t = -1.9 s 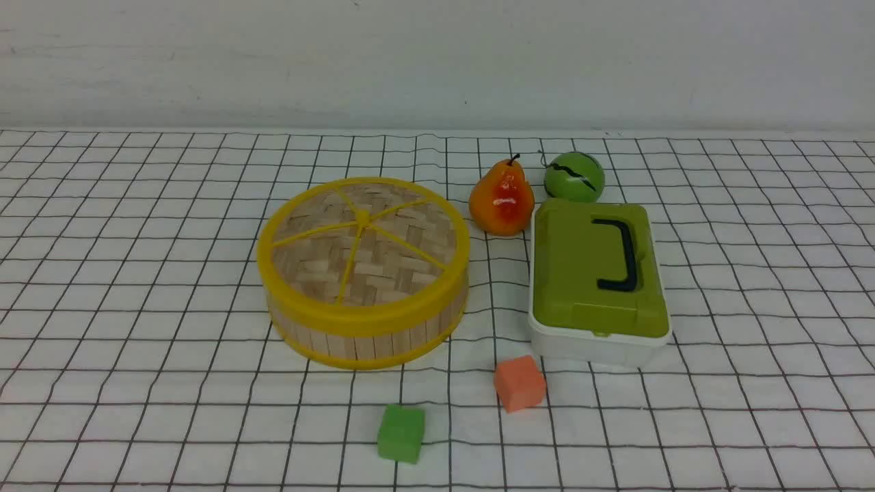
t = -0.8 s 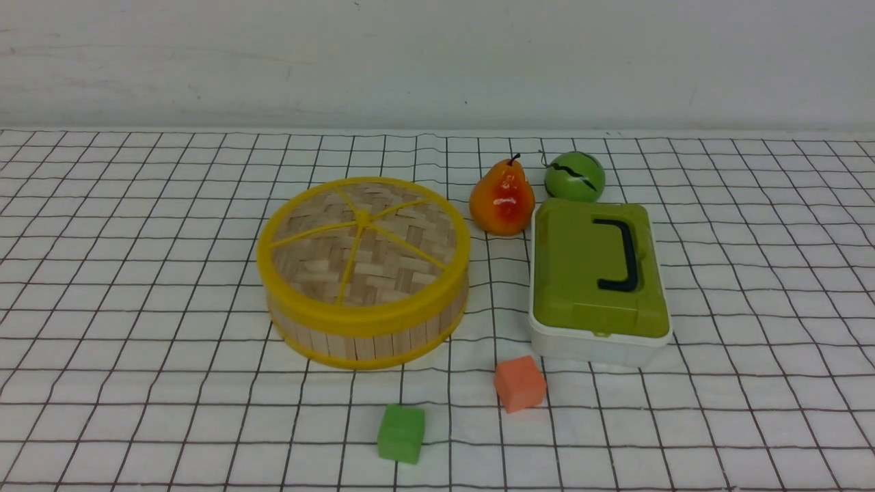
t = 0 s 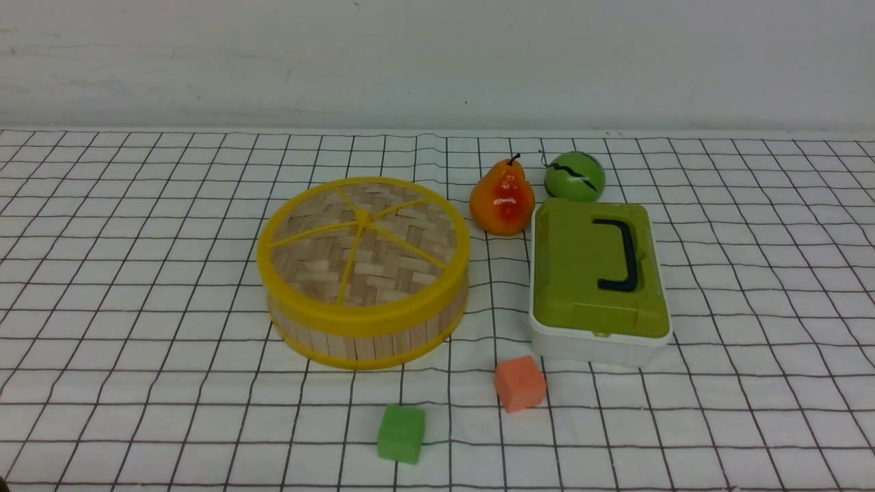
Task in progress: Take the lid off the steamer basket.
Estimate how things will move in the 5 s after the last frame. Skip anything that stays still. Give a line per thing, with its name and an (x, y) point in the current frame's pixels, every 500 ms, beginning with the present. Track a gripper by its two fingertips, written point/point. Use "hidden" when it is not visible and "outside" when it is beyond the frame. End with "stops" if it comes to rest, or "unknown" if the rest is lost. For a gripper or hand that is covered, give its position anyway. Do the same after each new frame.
yellow-rimmed woven bamboo steamer lid: (364, 253) (364, 253) (364, 253) (364, 253) (364, 253) (364, 253) (364, 253) (365, 253) (365, 253) (364, 253) (339, 162)
robot's left gripper: outside outside outside outside (266, 304)/(266, 304) (285, 162)/(285, 162) (363, 204)/(395, 209) (371, 212)/(373, 212) (363, 202)/(386, 206) (360, 213)/(375, 215) (343, 140)/(355, 142)

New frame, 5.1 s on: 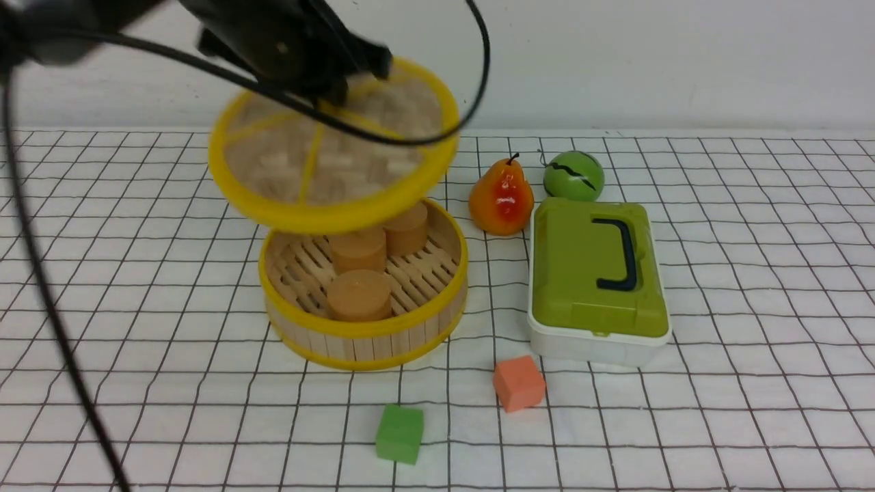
yellow-rimmed woven bamboo steamer lid: (334, 144) (113, 221) (144, 291) stops
robot's left gripper: (318, 88)/(331, 90) (99, 180)/(113, 179) (131, 257)/(146, 254) (53, 88)/(59, 87) outside (28, 398)/(28, 398) outside outside outside outside outside

